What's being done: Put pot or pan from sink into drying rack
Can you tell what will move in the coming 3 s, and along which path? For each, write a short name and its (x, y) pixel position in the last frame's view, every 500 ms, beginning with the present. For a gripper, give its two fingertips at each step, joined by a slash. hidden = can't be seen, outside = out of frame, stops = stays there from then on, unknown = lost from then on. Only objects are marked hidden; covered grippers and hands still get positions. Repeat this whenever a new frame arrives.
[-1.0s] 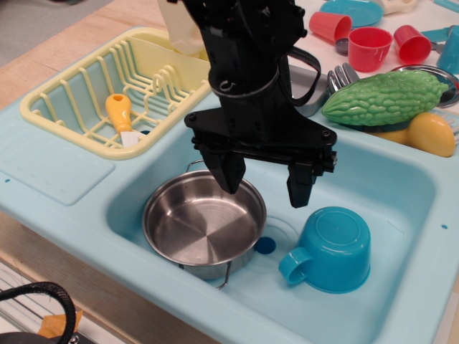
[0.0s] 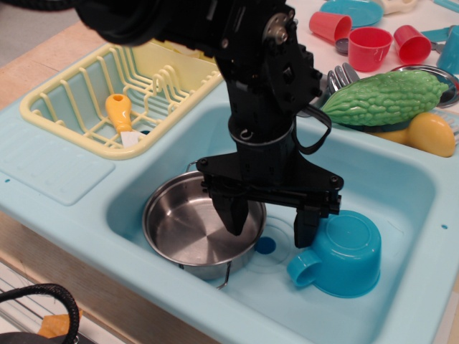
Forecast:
silver metal pot: (204, 224) (211, 226) (204, 222) (220, 204) (211, 186) (176, 141) (135, 100)
black gripper: (236, 233)/(303, 246) (241, 247)/(285, 255) (249, 249)/(270, 256) (268, 227)/(285, 234) (265, 209)/(282, 216) (228, 159)/(246, 165) (181, 110)/(199, 116)

